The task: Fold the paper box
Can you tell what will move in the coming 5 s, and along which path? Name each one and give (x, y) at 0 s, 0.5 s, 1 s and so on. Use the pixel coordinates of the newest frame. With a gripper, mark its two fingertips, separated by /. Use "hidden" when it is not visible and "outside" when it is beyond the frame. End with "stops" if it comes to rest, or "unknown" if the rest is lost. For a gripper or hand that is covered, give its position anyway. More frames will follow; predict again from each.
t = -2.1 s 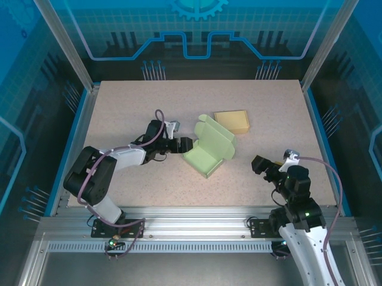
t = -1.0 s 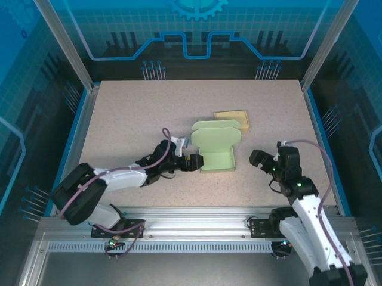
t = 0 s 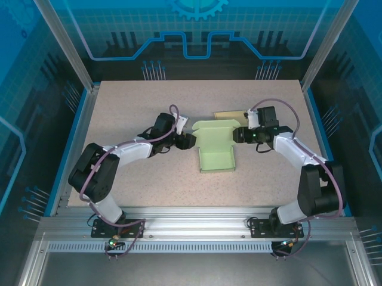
green paper box: (217, 146) (216, 145) (216, 144) (212, 141) (207, 136) (203, 133) (202, 138) (201, 148) (198, 156) (194, 161) (194, 164)
robot's left gripper: (185, 135)/(194, 139) (189, 131)/(197, 135) (191, 133)/(196, 135) (196, 133)/(197, 133) (192, 128)/(193, 128) (187, 129)/(188, 129) (187, 137)/(189, 137) (189, 146)/(192, 146) (189, 155)/(194, 156) (185, 160)/(187, 161) (183, 160)/(187, 162)
robot's right gripper: (235, 135)/(246, 135) (232, 134)/(242, 133) (232, 132)/(240, 132) (230, 132)/(232, 132) (223, 128)/(224, 128) (215, 126)/(217, 125) (216, 132)/(217, 131) (217, 142)/(219, 142) (211, 150)/(212, 150) (209, 157)/(211, 156) (209, 163)/(215, 161)

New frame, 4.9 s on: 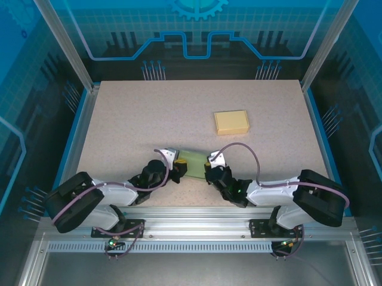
robot's left gripper: (184, 161)/(187, 162) (179, 159)/(187, 163) (164, 150)/(175, 155) (149, 129)/(166, 126) (165, 143)/(177, 134) (177, 151)/(187, 142) (179, 158)/(189, 151) (179, 161)/(188, 154) (174, 168)/(183, 163) (171, 171)/(180, 168) (169, 167)/(180, 164)
robot's right gripper: (208, 162)/(213, 161) (210, 163)/(222, 159) (216, 156)/(233, 151) (224, 144)/(241, 143) (212, 143)/(230, 142) (207, 149)/(224, 148) (207, 156)/(223, 155) (208, 159)/(223, 158) (210, 165)/(225, 165) (209, 167)/(224, 167) (205, 159)/(226, 158)

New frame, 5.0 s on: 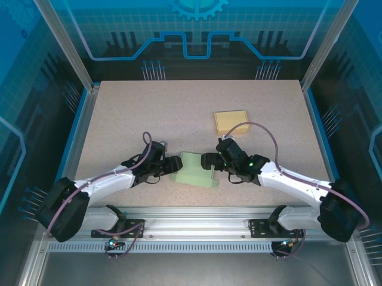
green paper box: (196, 169) (196, 169) (196, 168) (194, 162) (192, 157) (191, 155) (191, 154) (198, 154) (203, 153) (207, 153) (209, 153)
robot's left gripper: (169, 167)/(180, 164) (172, 164)/(182, 162) (175, 165)/(181, 163) (176, 161)/(178, 160) (175, 161)/(176, 160) (174, 161)/(176, 160) (172, 161)/(176, 159) (177, 152)/(187, 163) (192, 163)/(198, 180) (198, 153)/(205, 168) (200, 154)/(204, 163)
robot's right gripper: (205, 159)/(226, 159) (207, 165)/(227, 165) (207, 168)/(224, 172) (203, 163)/(217, 169) (198, 159)/(209, 164) (195, 154)/(201, 157) (197, 153)/(200, 155) (204, 153)/(208, 157) (210, 154)/(214, 159) (212, 154)/(216, 159) (212, 151)/(217, 156)

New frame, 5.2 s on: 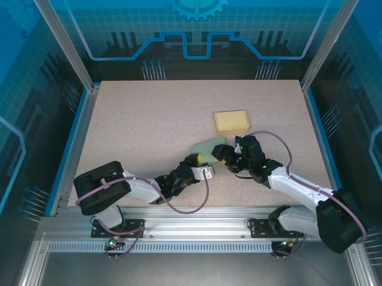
green paper box: (209, 153) (209, 159) (207, 166) (207, 167) (207, 167) (206, 167) (206, 167) (206, 166) (204, 165) (203, 165) (201, 165)
robot's left gripper: (200, 156)/(203, 162) (199, 158)/(201, 167) (195, 165)/(197, 174) (195, 163)/(198, 176) (195, 160)/(198, 175) (194, 159)/(197, 174) (193, 159)/(197, 173) (194, 158)/(197, 173) (194, 159)/(198, 172) (195, 161)/(198, 173) (196, 155)/(201, 170)
robot's right gripper: (212, 152)/(220, 159) (224, 146)/(239, 154) (231, 153)/(248, 155) (225, 155)/(239, 154) (225, 161)/(238, 157) (222, 164)/(234, 160) (221, 159)/(230, 156) (223, 158)/(226, 157) (222, 158)/(222, 158) stops

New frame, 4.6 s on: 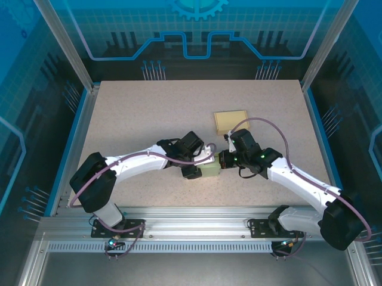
green paper box: (203, 165) (200, 164) (198, 164) (203, 157) (201, 155) (200, 153) (199, 151) (200, 153) (199, 153) (198, 151) (197, 150)
robot's left gripper: (195, 160)/(198, 173) (195, 153)/(200, 168) (191, 156)/(196, 171) (195, 147)/(203, 163) (193, 139)/(204, 158) (194, 142)/(203, 157) (196, 145)/(205, 157) (200, 140)/(212, 155) (195, 138)/(209, 154) (174, 145)/(190, 160) (168, 149)/(181, 158)
robot's right gripper: (220, 158)/(221, 158) (220, 158)/(221, 158) (218, 159)/(218, 158) (224, 153)/(224, 153) (223, 150)/(223, 150) (220, 149)/(221, 149) (221, 146)/(221, 146) (220, 146)/(220, 146) (219, 147)/(220, 147) (218, 148)/(219, 148) (216, 146)/(216, 146)

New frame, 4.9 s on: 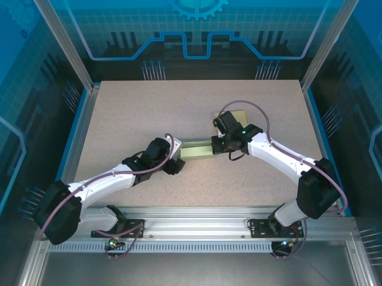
robot's left gripper: (167, 151)/(181, 161) (168, 136)/(179, 142) (170, 144)/(179, 150) (168, 142)/(178, 147) (175, 144)/(177, 144) (178, 144)/(181, 144) (178, 146)/(179, 146) (177, 147)/(177, 147) (176, 143)/(177, 143) stops
robot's right gripper: (216, 146)/(217, 146) (214, 145)/(215, 144) (214, 144)/(214, 144) (214, 143)/(214, 143) (213, 143)/(213, 143) (214, 143)/(214, 143) (213, 144)/(213, 143) (212, 144)/(212, 144) (212, 143)/(212, 143) stops

